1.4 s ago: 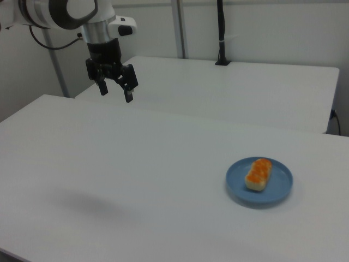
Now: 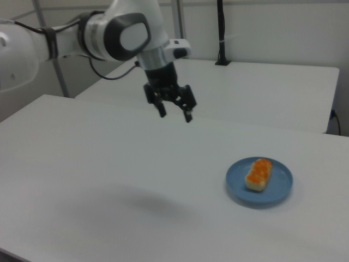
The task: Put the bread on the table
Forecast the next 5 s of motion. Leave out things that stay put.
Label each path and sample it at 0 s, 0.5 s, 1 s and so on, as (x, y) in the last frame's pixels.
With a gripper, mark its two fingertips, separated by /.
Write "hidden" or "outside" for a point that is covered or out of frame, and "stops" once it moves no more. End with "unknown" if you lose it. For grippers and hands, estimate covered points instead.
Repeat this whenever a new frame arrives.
orange-topped bread loaf: (258, 175) (258, 175) (258, 175) (259, 174) (239, 166) (198, 150) (157, 135) (126, 149) (105, 184) (104, 189) (103, 194)
gripper: (187, 120)/(164, 117) (233, 146)/(210, 141) (259, 174)/(235, 167) (266, 186)/(246, 177) (263, 176)/(257, 174) (225, 146)/(220, 145) (158, 132)/(154, 130) (113, 152)/(109, 151) (103, 190)/(99, 189) (107, 194)/(93, 192) (110, 189)/(90, 186)

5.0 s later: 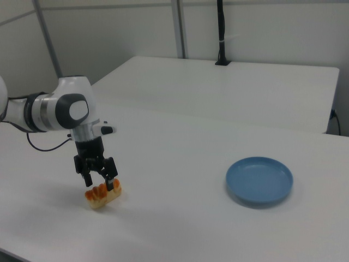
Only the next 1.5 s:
gripper: (110, 190)/(90, 187) (121, 139)/(101, 132) (147, 109)/(126, 98) (142, 103)/(116, 95)

